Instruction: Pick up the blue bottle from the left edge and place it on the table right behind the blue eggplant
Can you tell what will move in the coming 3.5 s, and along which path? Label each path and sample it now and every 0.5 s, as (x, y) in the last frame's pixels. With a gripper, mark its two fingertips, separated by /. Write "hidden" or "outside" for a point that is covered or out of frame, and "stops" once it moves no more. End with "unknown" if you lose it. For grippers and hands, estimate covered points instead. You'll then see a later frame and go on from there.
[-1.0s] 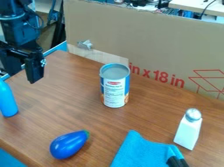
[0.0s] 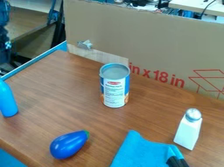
blue bottle: (5, 97) (5, 97) (5, 97) (8, 93) (21, 95) (49, 107) (63, 114) (67, 116)
black robot gripper: (0, 56)/(1, 63) (0, 76)/(0, 83) (0, 86)/(2, 93) (0, 82)/(5, 86) (10, 82)/(16, 85) (35, 94)/(44, 98) (49, 101)/(59, 106) (50, 95)/(66, 103)

